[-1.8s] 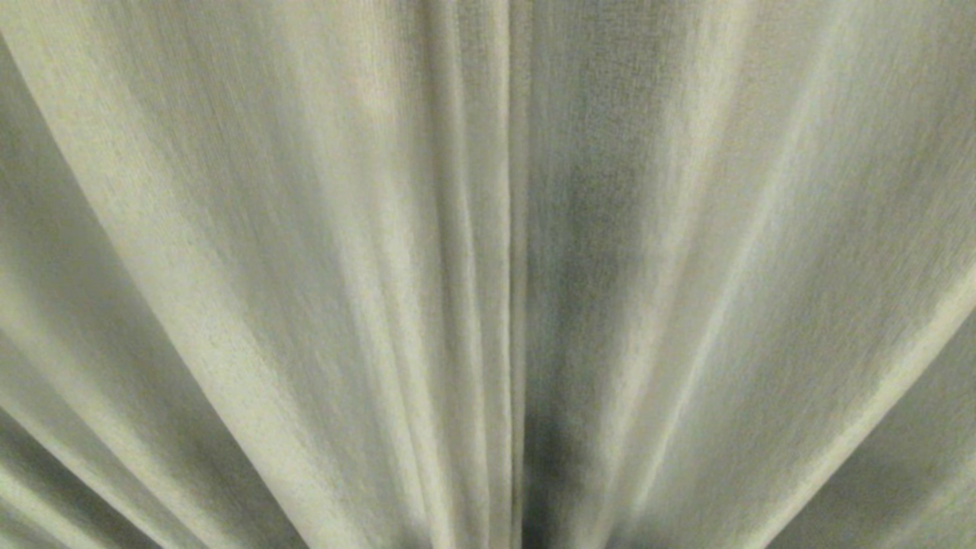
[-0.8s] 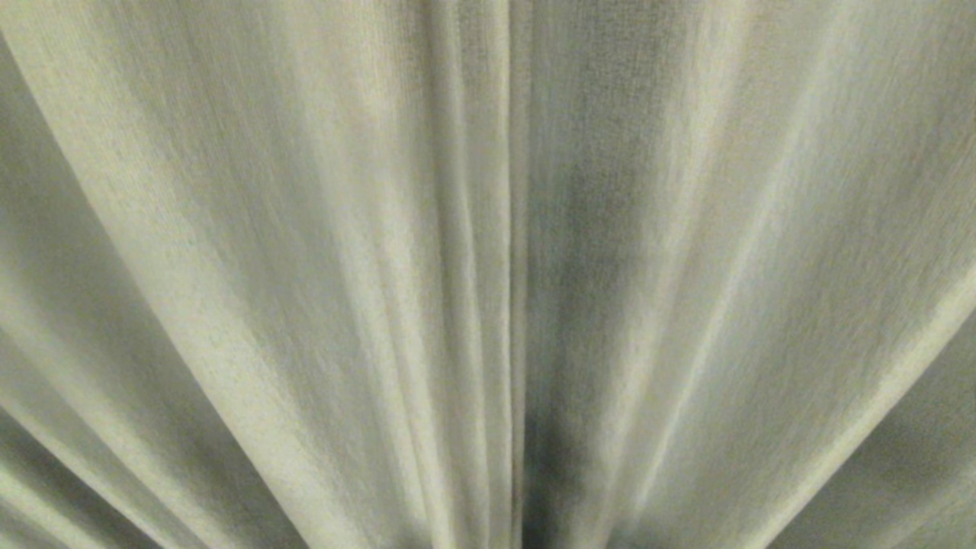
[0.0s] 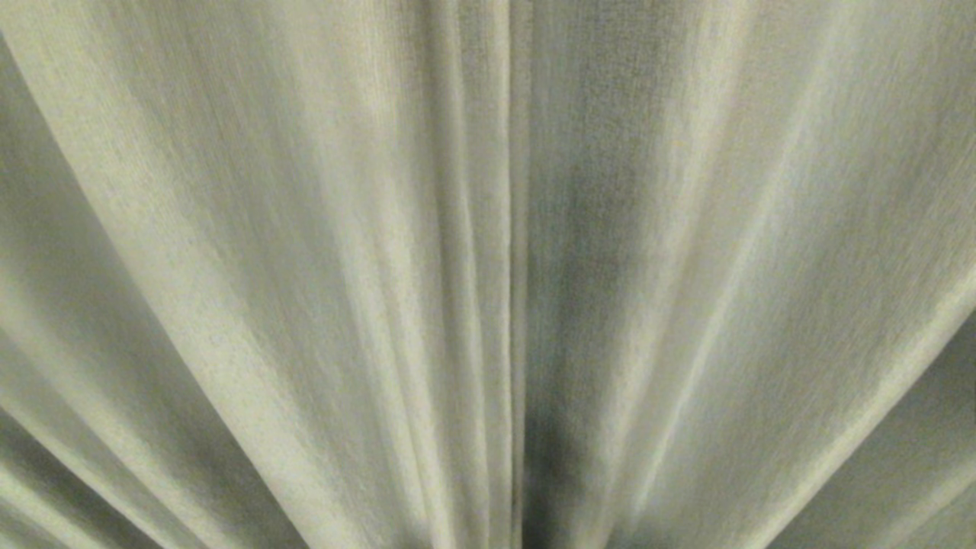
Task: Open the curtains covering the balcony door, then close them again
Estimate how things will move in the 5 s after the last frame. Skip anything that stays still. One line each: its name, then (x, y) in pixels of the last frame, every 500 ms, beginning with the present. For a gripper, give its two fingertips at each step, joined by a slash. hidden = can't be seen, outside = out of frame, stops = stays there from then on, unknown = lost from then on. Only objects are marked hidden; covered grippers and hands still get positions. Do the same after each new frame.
beige blackout curtain: (749, 274) (749, 274) (749, 274) (749, 274) (749, 274) (749, 274) (748, 274) (746, 274) (750, 274) (758, 274) (775, 276)
robot's right gripper: outside outside (969, 86)/outside (897, 9)/outside (893, 13)/(938, 13) (933, 9)/(936, 9) outside outside outside stops

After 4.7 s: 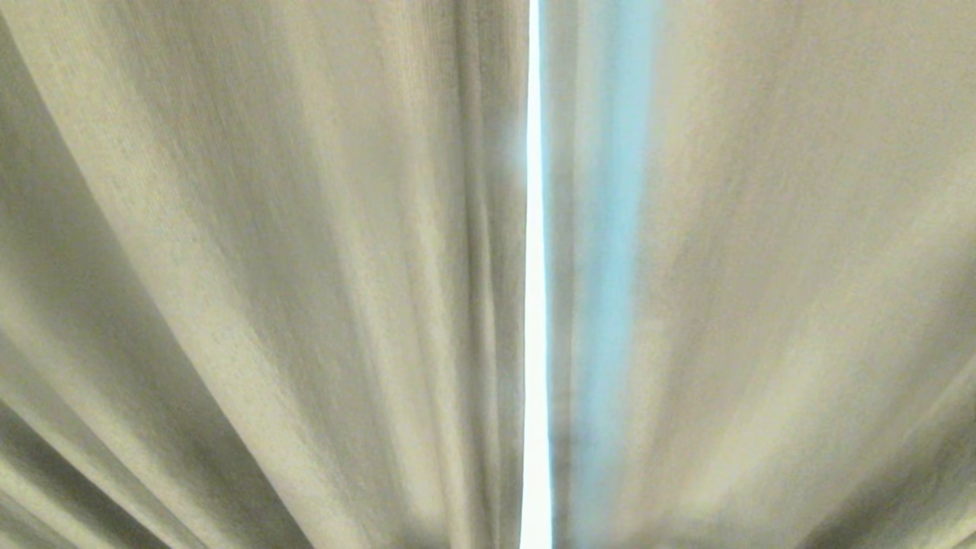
beige blackout curtain: (262, 274) (254, 276) (206, 289) (160, 323) (117, 370) (97, 402) (89, 425) (79, 456) (69, 477) (62, 491) (50, 501)
beige blackout curtain: (761, 273) (782, 277) (798, 284) (819, 302) (844, 328) (866, 357) (880, 388) (887, 423) (898, 453) (915, 487) (942, 522)

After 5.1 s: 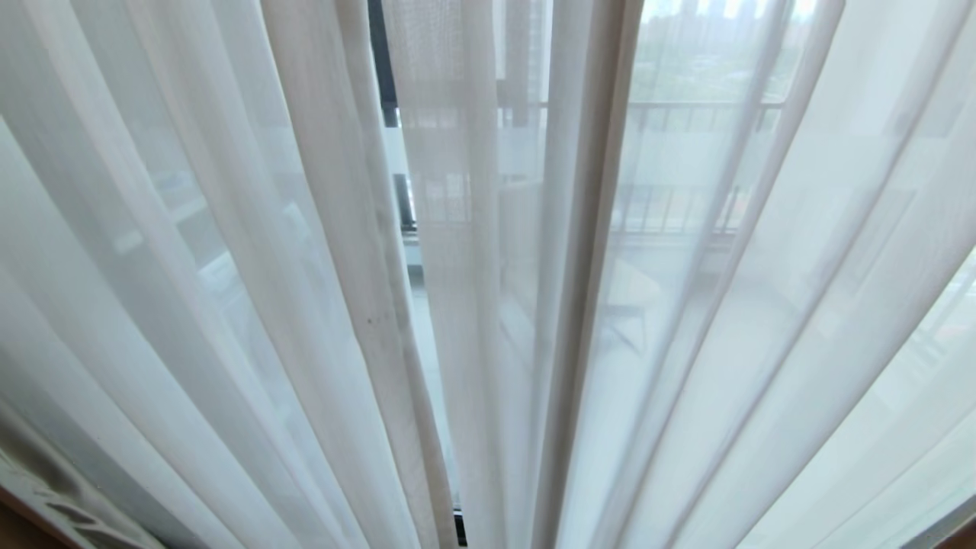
beige blackout curtain: (46, 503) (38, 511) (30, 520) (29, 521) (31, 518) stops

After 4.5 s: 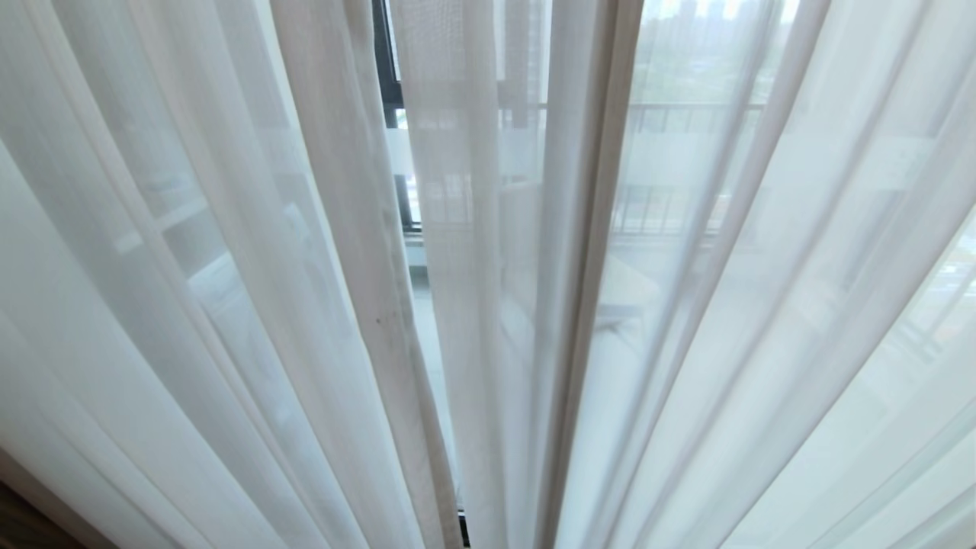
robot's left gripper: outside outside outside outside outside outside (95, 199)/(99, 199) (182, 130)/(220, 118) (233, 89)/(295, 71) (276, 58)/(349, 45) (306, 54)/(384, 46)

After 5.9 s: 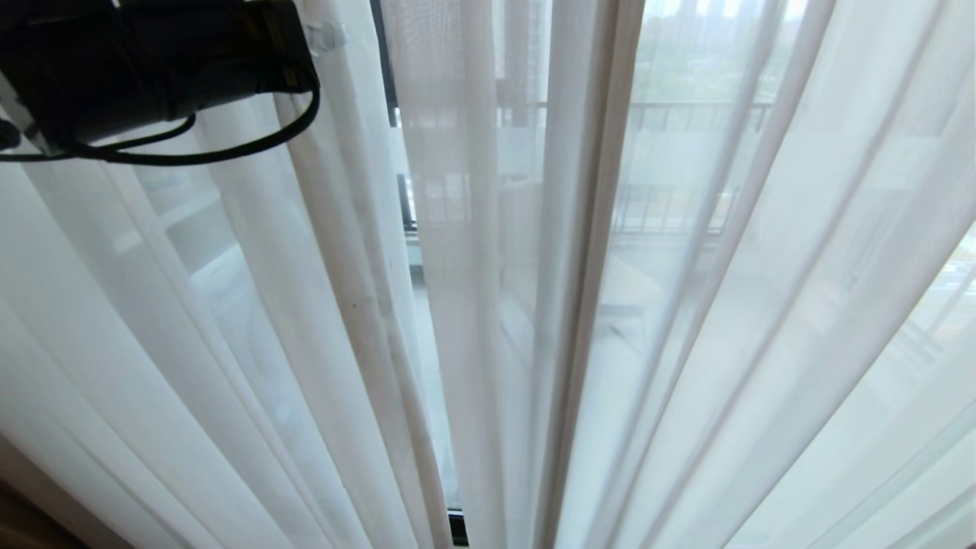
beige blackout curtain: (41, 511) (41, 511) (41, 511) (41, 511) (41, 511) (41, 511) (42, 512) (44, 510) (55, 499) (63, 490) (70, 484)
white sheer curtain: (214, 276) (203, 281) (189, 287) (179, 288) (174, 288) (177, 288) (182, 288) (184, 288) (185, 285) (192, 279) (200, 275)
white sheer curtain: (698, 270) (698, 270) (698, 270) (698, 270) (698, 270) (701, 270) (716, 272) (758, 279) (805, 293) (845, 313) (866, 362)
robot's left gripper: (347, 46)/(350, 46) (302, 35)/(305, 35) (232, 25)/(235, 25) (194, 36)/(198, 36) (172, 39)/(174, 39) (175, 46)/(178, 46) (176, 52)/(179, 52) stops

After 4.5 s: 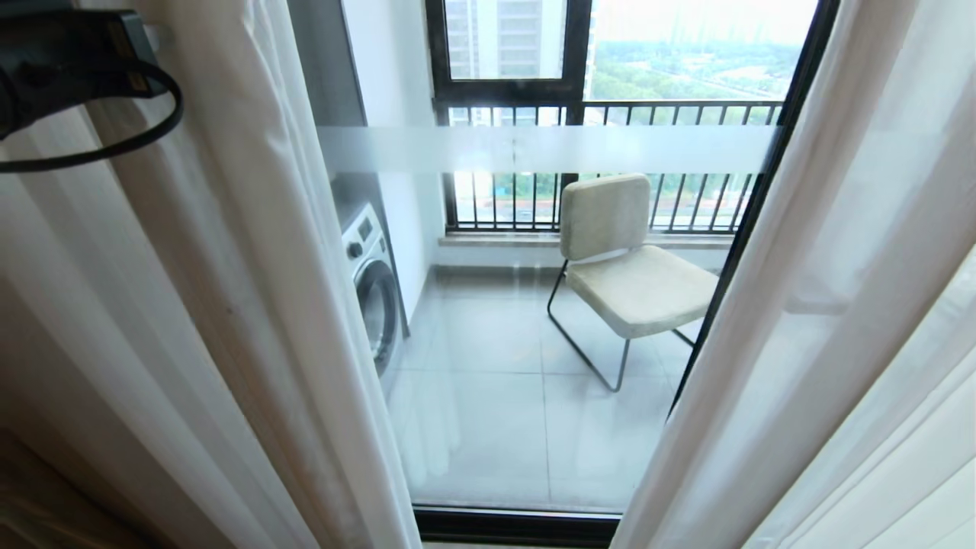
beige blackout curtain: (64, 490) (70, 483) (76, 477) (79, 473) (76, 476) (70, 483) (64, 489) (56, 496) (48, 504) stops
white sheer curtain: (192, 279) (201, 274) (209, 270) (205, 270) (198, 273) (183, 281) (167, 290) (142, 317) (112, 356) (103, 368) (101, 371)
white sheer curtain: (848, 314) (868, 365) (888, 416) (894, 433) stops
robot's left gripper: (175, 51)/(178, 51) (177, 54)/(180, 54) (179, 57)/(182, 57) (174, 57)/(177, 57) (132, 52)/(135, 52) (71, 66)/(74, 66) (7, 67)/(10, 66) outside outside outside outside

